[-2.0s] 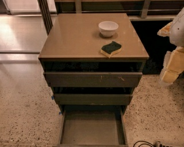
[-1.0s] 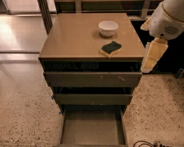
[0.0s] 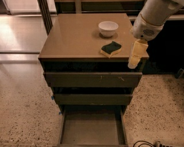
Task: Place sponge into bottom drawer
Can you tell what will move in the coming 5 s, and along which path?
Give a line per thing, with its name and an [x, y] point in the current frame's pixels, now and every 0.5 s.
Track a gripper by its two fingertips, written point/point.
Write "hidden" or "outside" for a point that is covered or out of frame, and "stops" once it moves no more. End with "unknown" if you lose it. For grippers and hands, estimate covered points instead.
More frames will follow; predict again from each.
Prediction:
green and yellow sponge: [111, 49] [111, 49] [111, 49] [111, 49] [111, 49] [111, 49] [111, 50] [111, 50] [111, 51] [111, 54] [111, 59]
robot gripper: [131, 67]/[130, 31] [125, 64]/[125, 30] [122, 62]/[122, 30] [114, 63]/[112, 35] [110, 63]/[106, 38] [110, 63]/[106, 39] [108, 59]/[107, 44] [108, 58]/[107, 47] [108, 58]/[107, 48] [108, 61]/[107, 51] [108, 67]/[107, 56]

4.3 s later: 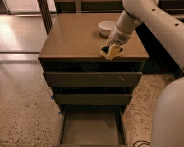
green and yellow sponge: [111, 52] [111, 57] [111, 63] [114, 70] [115, 86] [115, 88] [113, 101] [109, 106] [107, 112] [105, 116] [102, 119]
robot gripper: [108, 59]/[107, 49] [108, 65]/[107, 54] [108, 70]/[107, 60] [110, 78]/[109, 67] [110, 94]/[109, 82] [111, 96]/[110, 84] [108, 109]/[108, 97] [104, 113]/[105, 103] [102, 118]/[102, 109] [100, 123]/[101, 114] [98, 125]/[99, 117]

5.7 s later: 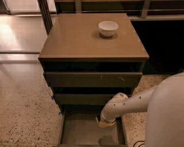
green and yellow sponge: [106, 121] [105, 123] [104, 124] [103, 126] [100, 129] [97, 132] [96, 134] [95, 135] [95, 136] [95, 136] [95, 138]
robot gripper: [101, 127]/[101, 118] [101, 128]/[101, 120] [100, 130]/[101, 122] [99, 131]/[100, 123] [96, 134]/[97, 127] [93, 137]/[94, 130] [92, 139]/[93, 132] [92, 140]/[93, 133] [91, 140]/[92, 134] [91, 141]/[92, 133] [91, 143]/[93, 132]

